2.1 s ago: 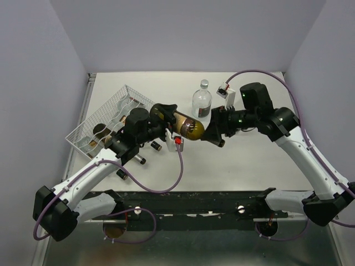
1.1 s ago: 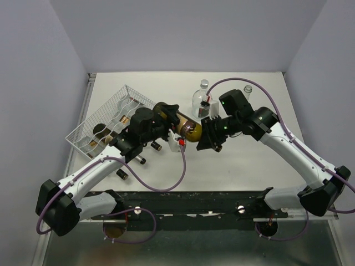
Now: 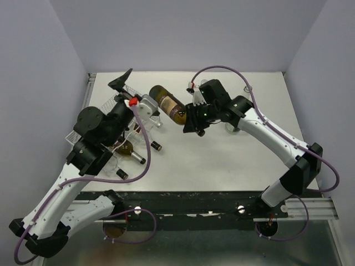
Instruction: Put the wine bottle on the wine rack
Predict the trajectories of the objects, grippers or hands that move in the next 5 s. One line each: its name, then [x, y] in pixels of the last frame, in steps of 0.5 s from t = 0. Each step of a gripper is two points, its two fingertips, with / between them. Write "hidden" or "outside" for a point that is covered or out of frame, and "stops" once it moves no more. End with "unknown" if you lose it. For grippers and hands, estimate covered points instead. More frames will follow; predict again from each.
green wine bottle with brown label: [173, 109] [145, 97] [140, 99] [139, 102] stops
robot's left gripper: [133, 70]/[155, 89] [127, 77]/[151, 94] [132, 83]/[155, 99] [135, 85]/[157, 102] [136, 85]/[158, 102] [131, 84]/[154, 101] [129, 84]/[153, 100] [132, 83]/[155, 99] [132, 83]/[155, 99] [134, 84]/[157, 100] [136, 84]/[159, 101]
robot's right gripper: [184, 131]/[189, 129] [157, 119]/[161, 116] [150, 120]/[155, 117] [151, 122]/[155, 119] [151, 124]/[158, 119] [148, 121]/[161, 113] [171, 115]/[171, 115] [174, 128]/[174, 128] [171, 124]/[171, 124] [190, 103]/[204, 99] [234, 90]/[255, 89]

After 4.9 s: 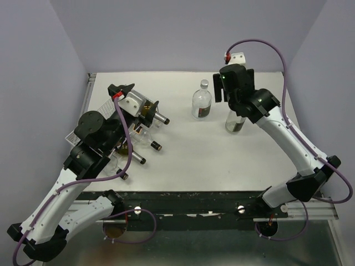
tall clear glass bottle: [239, 112] [239, 112] [239, 112] [223, 121] [211, 123] [202, 125] [196, 126] [196, 127] [193, 126] [190, 131] [183, 136]
robot's left gripper: [135, 84]/[158, 100] [138, 85]/[160, 101] [140, 86]/[161, 103] [162, 95]/[177, 116] [183, 122]/[191, 141] [186, 126]/[192, 144] [188, 125]/[194, 144] [194, 130]/[198, 148] [191, 128]/[195, 146] [178, 119]/[179, 140] [168, 115]/[164, 133]
robot's right gripper: [223, 91]/[244, 88] [241, 92]/[260, 93] [242, 93]/[249, 94] [231, 98]/[237, 99] [217, 102]/[222, 102] [210, 101]/[213, 100] [208, 99]/[211, 97] [207, 107]/[208, 102] [209, 116]/[212, 102] [220, 103]/[231, 92] [200, 131]/[209, 121]

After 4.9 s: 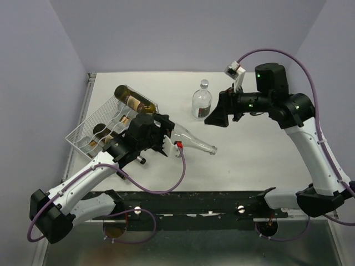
tall clear glass bottle: [183, 136] [181, 134] [181, 133] [182, 134] [183, 133] [183, 131] [183, 127] [181, 113] [155, 107] [134, 110] [128, 115]
robot's left gripper: [169, 117]/[166, 135] [168, 113]/[164, 130] [167, 113]/[164, 131] [167, 115]/[166, 134] [168, 116]/[166, 135] [168, 113]/[168, 133] [169, 114]/[168, 135] [163, 113]/[165, 134] [119, 82]/[145, 103] [102, 77]/[133, 92] [103, 78]/[133, 91]
robot's right gripper: [205, 121]/[215, 113] [192, 147]/[201, 137] [189, 148]/[196, 141] [190, 150]/[196, 145] [190, 149]/[196, 144] [192, 145]/[198, 140] [196, 141]/[203, 135] [199, 128]/[206, 122] [173, 126]/[179, 121] [146, 125]/[152, 120] [139, 134]/[145, 130]

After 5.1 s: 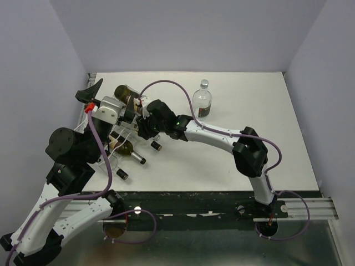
squat clear bottle with silver cap: [202, 102] [202, 102] [202, 102] [202, 102] [202, 102] [202, 102] [202, 102] [202, 104] [197, 110] [192, 119] [192, 123]
robot's left gripper: [105, 79]/[134, 91] [106, 80]/[135, 93] [107, 80]/[135, 93] [109, 80]/[137, 93] [116, 80]/[143, 94] [121, 81]/[147, 97] [126, 83]/[151, 99] [135, 91]/[158, 107] [152, 100]/[170, 116] [158, 101]/[174, 118] [158, 99]/[174, 116]
robot's right gripper: [139, 134]/[144, 129] [137, 132]/[142, 127] [130, 120]/[142, 110] [147, 96]/[164, 87] [196, 84]/[214, 82] [200, 88]/[215, 86] [200, 91]/[207, 90] [201, 91]/[207, 90] [207, 105]/[213, 106] [204, 138]/[209, 138] [201, 154]/[206, 153]

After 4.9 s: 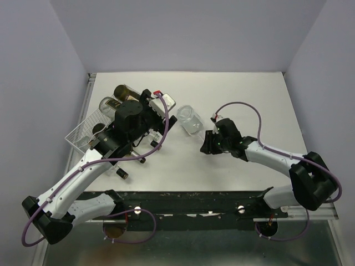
squat clear bottle with silver cap: [192, 123] [190, 123] [189, 123] [191, 122] [191, 119] [178, 109] [165, 99] [148, 94] [113, 111] [104, 122] [102, 126]
robot's left gripper: [158, 100]/[174, 117] [156, 96]/[172, 113] [155, 95]/[172, 112] [153, 94]/[170, 111] [151, 92]/[169, 109] [147, 89]/[166, 107] [137, 83]/[159, 101] [93, 75]/[126, 90] [74, 87]/[109, 100] [81, 93]/[114, 106] [81, 95]/[113, 107]
robot's right gripper: [201, 150]/[207, 149] [201, 154]/[207, 153] [197, 149]/[206, 146] [195, 143]/[204, 141] [196, 141]/[202, 140] [201, 139]/[207, 137] [195, 125]/[202, 123] [151, 114]/[157, 111] [123, 134]/[128, 130] [119, 146]/[124, 142] [116, 146]/[124, 138]

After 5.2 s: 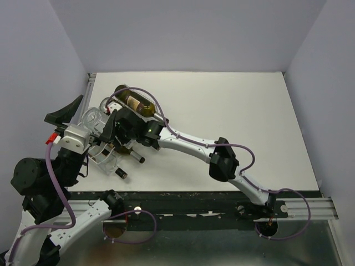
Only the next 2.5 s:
robot's left gripper: [85, 95]/[116, 108] [88, 97]/[118, 112] [117, 100]/[141, 120] [162, 125]/[178, 132] [157, 113]/[175, 120] [97, 101]/[124, 108]
robot's right gripper: [110, 142]/[121, 132] [109, 131]/[122, 121] [160, 118]/[176, 111] [227, 117]/[246, 118] [258, 109]/[279, 114] [289, 107]/[311, 114]

